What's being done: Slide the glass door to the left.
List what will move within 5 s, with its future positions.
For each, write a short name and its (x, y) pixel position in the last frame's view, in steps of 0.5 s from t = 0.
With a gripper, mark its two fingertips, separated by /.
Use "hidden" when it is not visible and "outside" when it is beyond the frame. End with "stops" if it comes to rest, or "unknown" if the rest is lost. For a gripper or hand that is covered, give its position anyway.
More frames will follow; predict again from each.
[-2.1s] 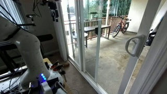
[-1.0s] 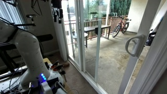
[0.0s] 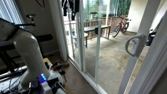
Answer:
gripper: (72, 20)/(65, 17) (73, 20)/(66, 17) (92, 21)/(82, 17) (119, 17)/(105, 13) (124, 18)/(112, 13) (126, 19)/(113, 14) (133, 22)/(119, 17) (146, 28)/(129, 23) (148, 30)/(131, 26) (155, 35)/(137, 32) (162, 36)/(141, 33)

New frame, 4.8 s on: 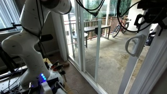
gripper: (159, 36)/(139, 33) (162, 36)/(141, 33) (162, 38)/(141, 36) (154, 48)/(136, 45) (149, 47)/(132, 46) (145, 44)/(128, 42) (142, 39)/(126, 38) (145, 38)/(129, 37) (143, 38)/(128, 38) (143, 38)/(128, 38) (142, 38)/(127, 39)

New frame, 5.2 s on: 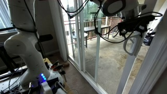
white-framed sliding glass door: (112, 41) (107, 41) (102, 41) (99, 41) (98, 41) (98, 41) (97, 41) (97, 41) (96, 41) (94, 41) (93, 40)
gripper: (141, 37)/(126, 39) (134, 36)/(121, 38) (125, 34)/(114, 36) (119, 33)/(109, 35) (118, 33)/(108, 34) (117, 33)/(107, 34) (117, 33)/(107, 34) (116, 33)/(107, 34) (115, 32)/(106, 34) (113, 32)/(104, 33) (111, 31)/(102, 33)

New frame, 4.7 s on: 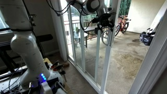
white-framed sliding glass door: (94, 40) (92, 40) (90, 40) (88, 40) (85, 39) (83, 38) (80, 37) (78, 37) (77, 36) stops
gripper: (112, 32)/(103, 33) (109, 31)/(101, 32) (106, 30)/(99, 32) (104, 30)/(97, 32) (100, 29)/(94, 32) (96, 28)/(91, 31) (92, 27)/(88, 30) (88, 26)/(84, 29) (85, 26)/(82, 29) stops

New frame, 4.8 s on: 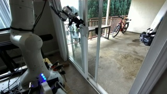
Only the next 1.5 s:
gripper: (85, 26)/(82, 29) (85, 26)/(82, 28) (79, 23)/(76, 25) (76, 25)/(73, 28)

